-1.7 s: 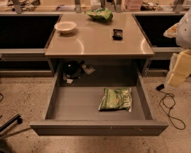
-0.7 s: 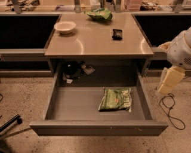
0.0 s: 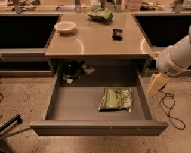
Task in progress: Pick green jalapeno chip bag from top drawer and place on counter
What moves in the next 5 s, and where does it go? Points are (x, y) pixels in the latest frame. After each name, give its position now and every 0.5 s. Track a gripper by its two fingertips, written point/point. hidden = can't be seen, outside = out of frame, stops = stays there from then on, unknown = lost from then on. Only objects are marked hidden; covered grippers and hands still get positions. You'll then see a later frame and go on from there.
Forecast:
green jalapeno chip bag: (116, 99) (116, 99) (116, 99) (116, 99) (116, 99) (116, 99) (116, 99) (116, 99) (116, 99) (118, 92) (118, 75)
robot gripper: (148, 94)/(150, 55) (143, 96)/(146, 56) (132, 100)/(136, 62) (120, 104)/(124, 69) (114, 109)/(118, 76) (110, 111)/(113, 80) (108, 111)/(111, 84) (107, 110)/(110, 87) (107, 107)/(109, 90) (108, 96)/(110, 84) (109, 78)/(110, 66)

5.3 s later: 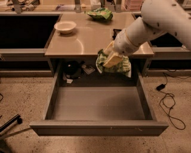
green jalapeno chip bag: (114, 62) (115, 55) (113, 53) (105, 40) (93, 25) (89, 15) (97, 12) (99, 24) (100, 28) (98, 33) (96, 40)
robot gripper: (104, 66)/(104, 53) (105, 58)/(105, 44) (104, 56)/(104, 42) (97, 45)/(94, 31) (86, 31)/(83, 17) (81, 20)/(79, 7) (87, 15)/(87, 3) (90, 26)/(90, 15) (91, 30)/(91, 19) (89, 36)/(90, 26) (87, 43)/(89, 34)

